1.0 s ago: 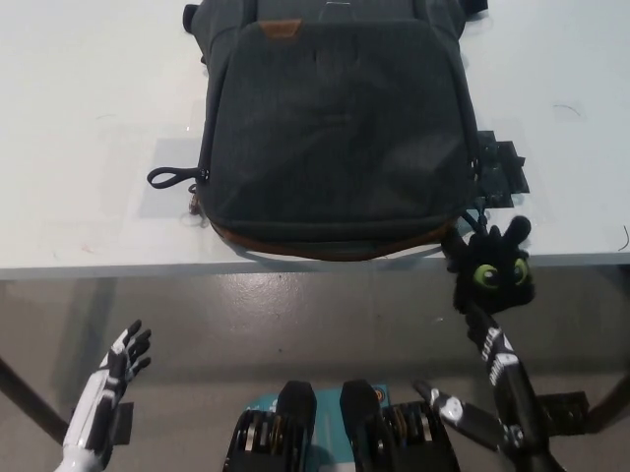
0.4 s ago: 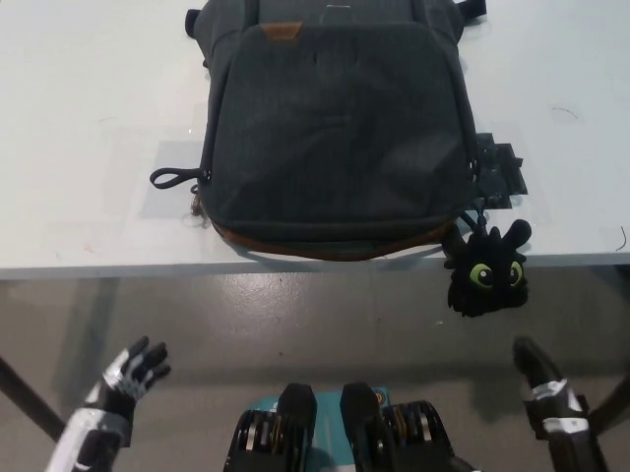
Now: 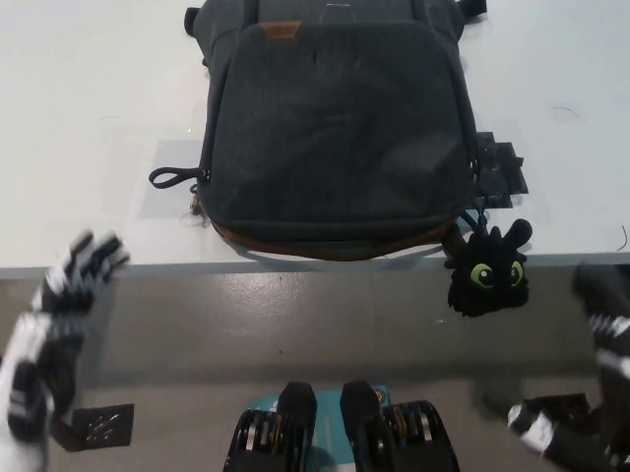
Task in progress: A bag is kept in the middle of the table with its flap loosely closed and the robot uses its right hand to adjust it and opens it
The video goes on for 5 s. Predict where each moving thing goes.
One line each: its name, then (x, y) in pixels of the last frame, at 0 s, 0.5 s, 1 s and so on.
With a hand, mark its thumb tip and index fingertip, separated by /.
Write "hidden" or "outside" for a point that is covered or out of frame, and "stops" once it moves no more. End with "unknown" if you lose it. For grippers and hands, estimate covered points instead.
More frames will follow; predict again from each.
left robot hand: (49, 285)/(90, 233) (47, 144)/(86, 93) (109, 105)/(147, 70) (140, 137)/(174, 110) (154, 149)/(186, 126) (155, 172)/(186, 148) (150, 204)/(182, 180) (160, 222)/(193, 199) (163, 231)/(194, 211) (163, 246)/(195, 226) (162, 257)/(194, 235)
right robot hand: (486, 398)/(579, 270) (533, 281)/(628, 168) (542, 149)/(628, 29) (446, 41)/(519, 7) (354, 14)/(394, 0) (330, 74)/(377, 4) (397, 71)/(411, 0) outside (408, 25)/(418, 0) (377, 85)/(367, 19) (376, 104)/(358, 35)

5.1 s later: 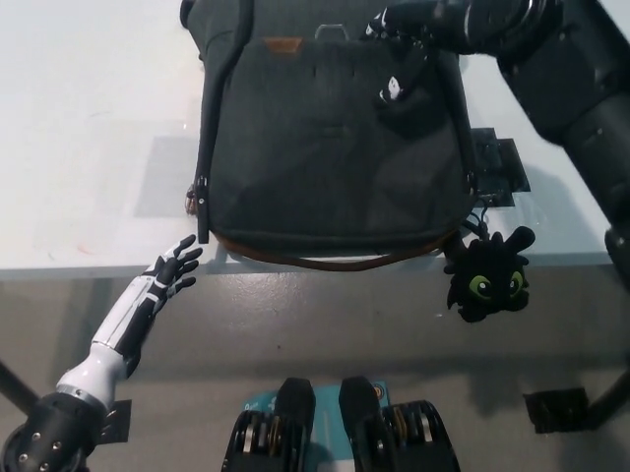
dark grey backpack with flap: (335, 127) (335, 126) (336, 124) (339, 127) (347, 155) (349, 223) (346, 236) stops
black dragon plush keychain: (487, 278) (488, 278) (489, 278) (492, 278) (500, 276) hidden (482, 360) (480, 362) (469, 342) (479, 352) (488, 372)
left robot hand: (161, 259)/(194, 237) (162, 260)/(196, 238) (163, 265)/(196, 244) (163, 269)/(195, 249) (153, 262)/(185, 241) (134, 228)/(167, 207) (135, 226)/(168, 204) (135, 231)/(168, 209) (118, 268)/(153, 242) (94, 306)/(132, 273) outside
right robot hand: (378, 105)/(359, 37) (373, 87)/(355, 30) (384, 89)/(365, 21) (408, 165)/(386, 81) (424, 343)/(400, 272) (399, 470)/(377, 395) outside (507, 462)/(502, 375) (574, 457)/(591, 384) (541, 470)/(565, 442) outside

